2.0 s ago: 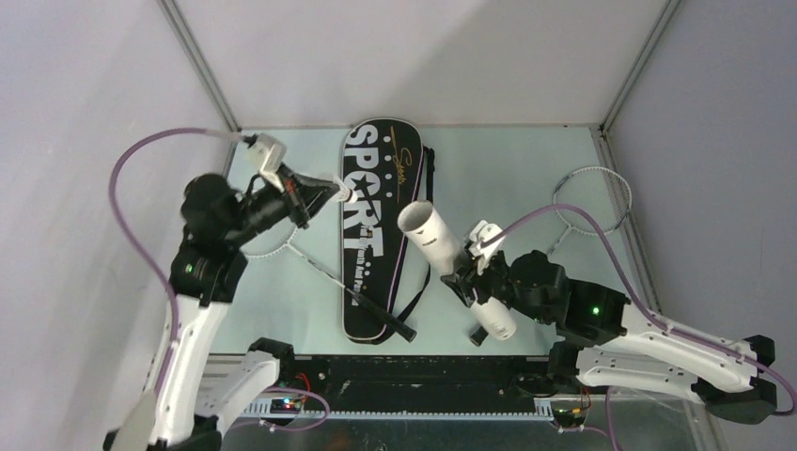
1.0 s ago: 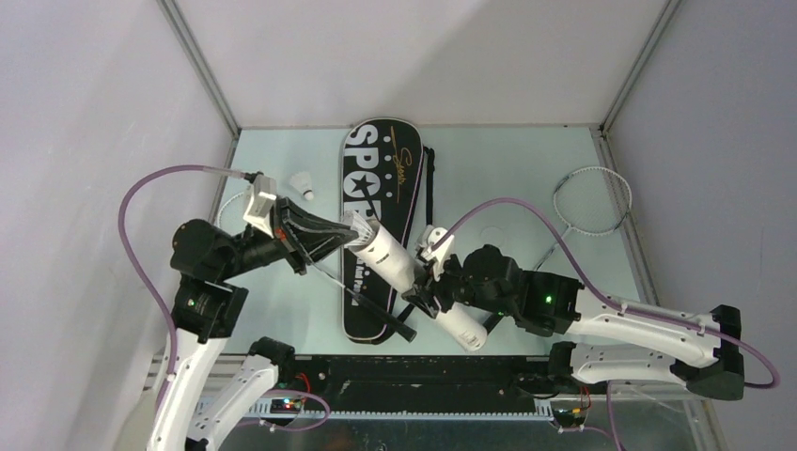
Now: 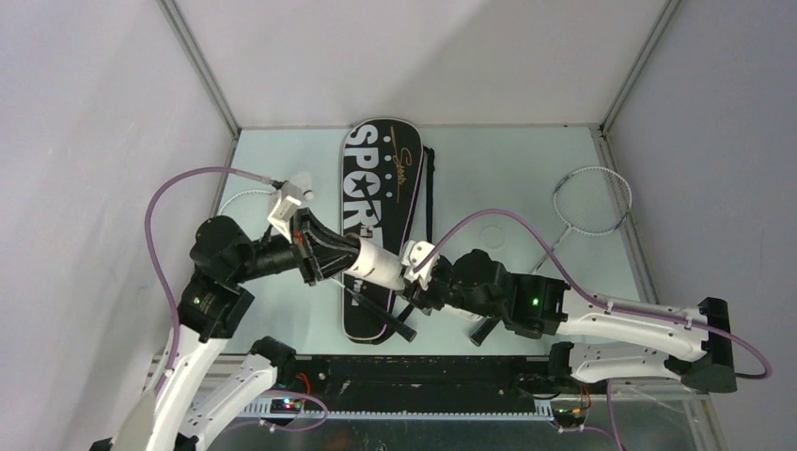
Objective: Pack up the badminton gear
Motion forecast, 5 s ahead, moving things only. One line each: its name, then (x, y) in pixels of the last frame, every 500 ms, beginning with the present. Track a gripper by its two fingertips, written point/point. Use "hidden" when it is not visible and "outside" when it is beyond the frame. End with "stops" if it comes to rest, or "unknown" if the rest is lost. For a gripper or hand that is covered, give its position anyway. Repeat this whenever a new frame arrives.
white shuttlecock tube: (408, 278) (410, 272) (427, 266) (442, 267) (448, 269) (448, 269) (445, 269) (446, 267) stops
robot's left gripper: (369, 249)/(370, 253) (347, 226)/(358, 248) (324, 186)/(350, 194) (301, 163)/(327, 159) (294, 166)/(316, 160) (297, 164)/(314, 157) (309, 172)/(309, 172) (305, 172)/(305, 172) (282, 160)/(296, 156) (289, 167)/(303, 163) (299, 178)/(308, 174)
robot's right gripper: (398, 289)/(407, 266) (402, 283)/(413, 260) (417, 276)/(429, 254) (434, 277)/(446, 254) (441, 277)/(452, 254) stops

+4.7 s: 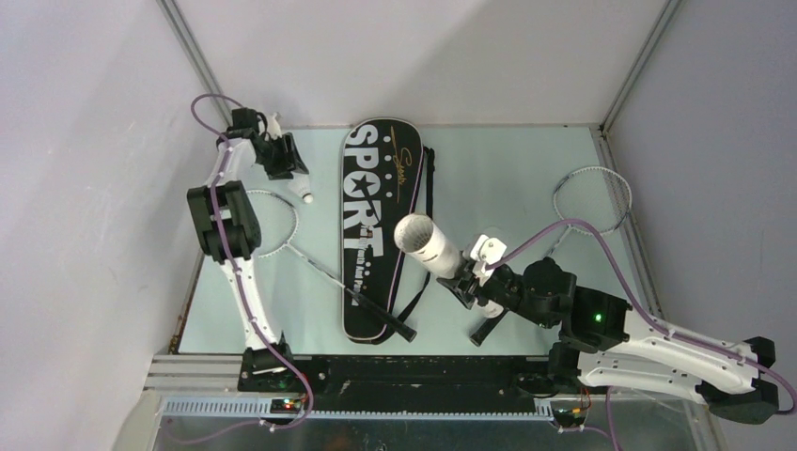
white shuttlecock tube: (448, 263) (452, 262) (455, 261) (447, 267) (429, 282) (416, 293) (410, 292) (407, 291) (408, 288) (403, 284) (395, 273)
white shuttlecock: (301, 188) (305, 195) (304, 197) (303, 185) (316, 178) (345, 205) (360, 223) (369, 238) hidden hidden hidden
robot's left gripper: (294, 176)/(307, 171) (303, 178)/(307, 176) (307, 189)/(307, 189) (296, 161)/(296, 161) (312, 159)/(312, 159) (345, 201)/(345, 201) (359, 221)/(359, 221) (372, 236)/(372, 236) (370, 243)/(371, 246) (349, 220)/(360, 243) (347, 219)/(362, 244)
robot's right gripper: (439, 275)/(452, 254) (443, 275)/(456, 254) (447, 276)/(460, 254) (440, 276)/(453, 256) (418, 290)/(431, 271) (404, 295)/(416, 280) (398, 299)/(409, 282) (395, 299)/(405, 279) (395, 297)/(405, 277) (391, 296)/(400, 276) (386, 286)/(398, 266)

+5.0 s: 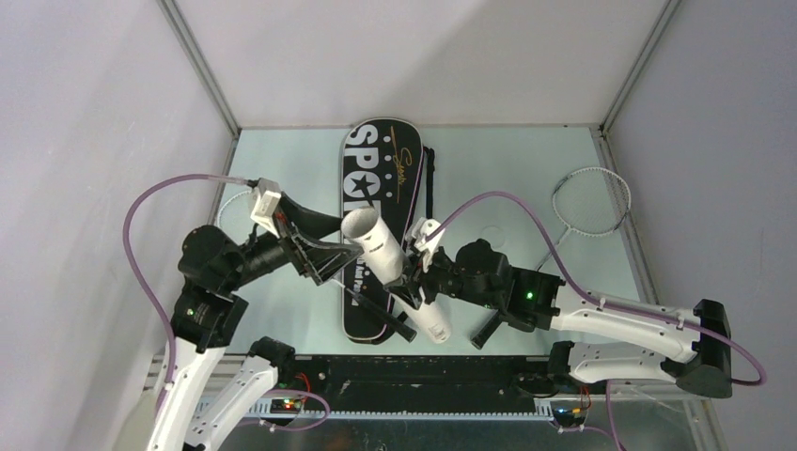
white shuttlecock tube: (395, 272) (401, 235) (402, 230) (405, 228) (405, 231) (375, 224) (367, 234) (371, 242) (371, 243) (372, 245) (375, 251)
robot's left gripper: (348, 220)/(363, 245) (369, 241)/(383, 267) (381, 238)/(403, 266) (393, 246)/(409, 266) (396, 251)/(410, 271) (357, 241)/(375, 259) (348, 252)/(364, 273) (354, 258)/(369, 280) (354, 258)/(369, 280) (353, 258)/(368, 280) (354, 264)/(368, 286)
robot's right gripper: (386, 284)/(398, 264) (386, 242)/(402, 228) (386, 220)/(402, 213) (392, 224)/(408, 219) (415, 237)/(438, 227) (457, 251)/(481, 251) (509, 246)/(521, 251) (512, 243)/(521, 248) (504, 238)/(511, 242) (506, 237)/(507, 238) (511, 225)/(511, 225)

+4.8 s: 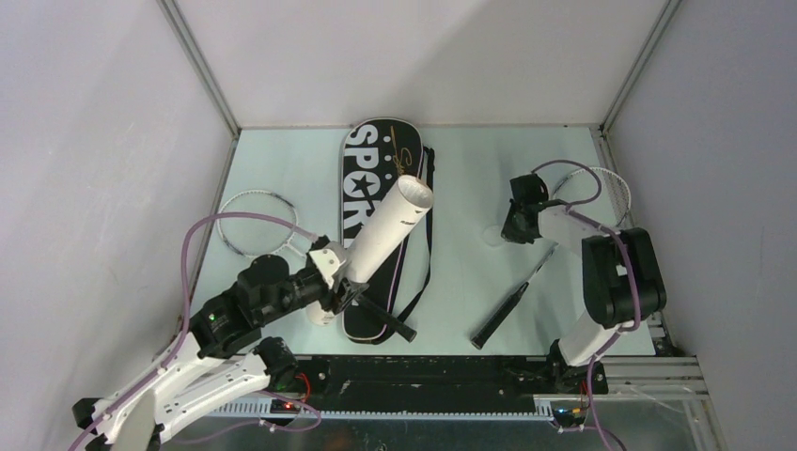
white shuttlecock tube: (372, 247) (379, 257) (385, 261) (388, 264) (393, 263) (392, 264) (393, 264) (394, 265) (395, 265) (392, 264) (391, 259)
clear plastic tube lid: (493, 235) (499, 200) (483, 219) (471, 251) (466, 256) (461, 257) (457, 254) (457, 255) (457, 255) (454, 251) (451, 235)
robot's right gripper: (509, 238)/(509, 238) (509, 206)/(509, 206) (494, 224)/(494, 224) (481, 248)/(481, 248) (476, 247)/(476, 247) (471, 249)/(471, 249) (467, 246)/(467, 246) (466, 246)/(466, 246) (463, 248)/(468, 244) (455, 247)/(464, 241) (454, 239)/(465, 231)

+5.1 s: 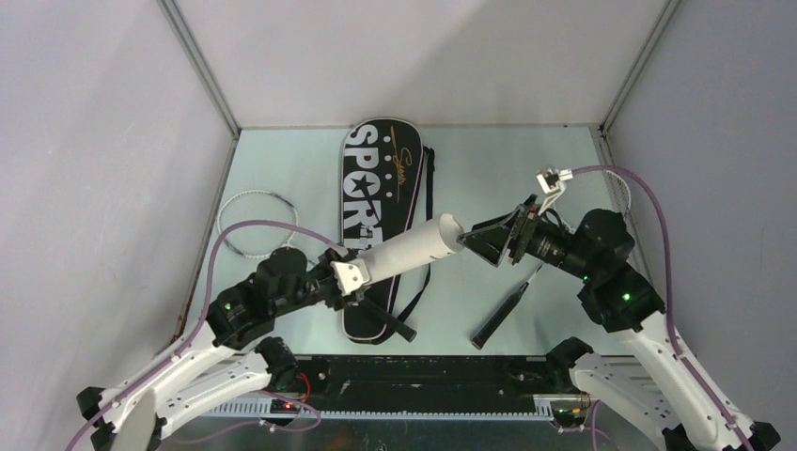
white shuttlecock tube: (391, 258) (397, 212) (439, 189) (465, 178) (467, 186) (471, 186) (465, 194) stops
clear plastic tube lid: (451, 232) (441, 135) (458, 109) (468, 99) (466, 115) (467, 116) (461, 130) (465, 136) stops
robot's left gripper: (360, 259)/(370, 284) (378, 228)/(396, 245) (435, 201)/(456, 207) (461, 197)/(481, 194) (467, 201)/(485, 198) (470, 201)/(486, 196) (462, 209)/(479, 202) (457, 210)/(480, 198) (439, 216)/(467, 205) (395, 215)/(426, 204) (314, 252)/(335, 231)
robot's right gripper: (458, 236)/(471, 227) (485, 235)/(508, 224) (502, 240)/(532, 233) (492, 247)/(524, 241) (484, 248)/(516, 244) (483, 245)/(514, 241) (479, 236)/(512, 236) (481, 229)/(512, 233) (483, 229)/(514, 233) stops

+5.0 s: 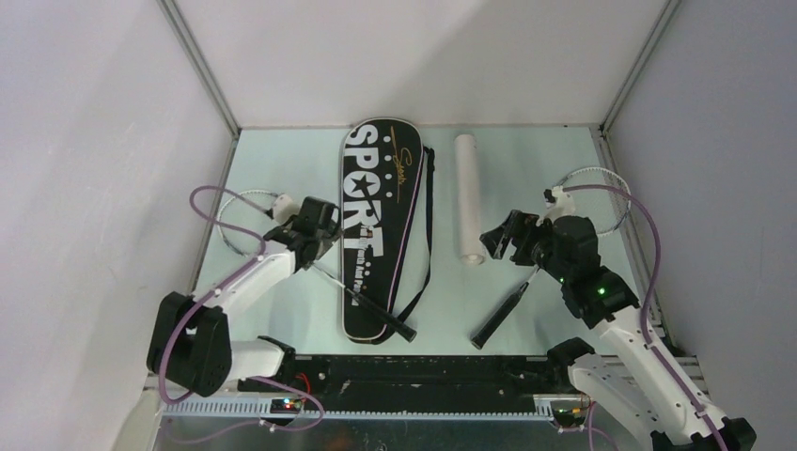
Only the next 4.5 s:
white badminton racket with black grip: (311, 263) (311, 263) (315, 255) (321, 243) (327, 230) (354, 221) (381, 212) (379, 212) (416, 201) (455, 190)
robot's left gripper: (312, 253)/(332, 232) (303, 272)/(315, 255) (314, 266)/(314, 266) (318, 251)/(318, 251) (331, 232)/(331, 232) (371, 234)/(371, 234) (386, 231)/(386, 231) (389, 233)/(389, 233) (374, 239)/(394, 234) (361, 248)/(383, 247)
robot's right gripper: (483, 236)/(512, 239) (478, 239)/(506, 241) (468, 244)/(496, 245) (454, 257)/(480, 256) (437, 264)/(466, 260) (418, 273)/(442, 267) (392, 282)/(412, 277) (381, 280)/(384, 280) (393, 277)/(393, 276) (437, 262)/(438, 262)

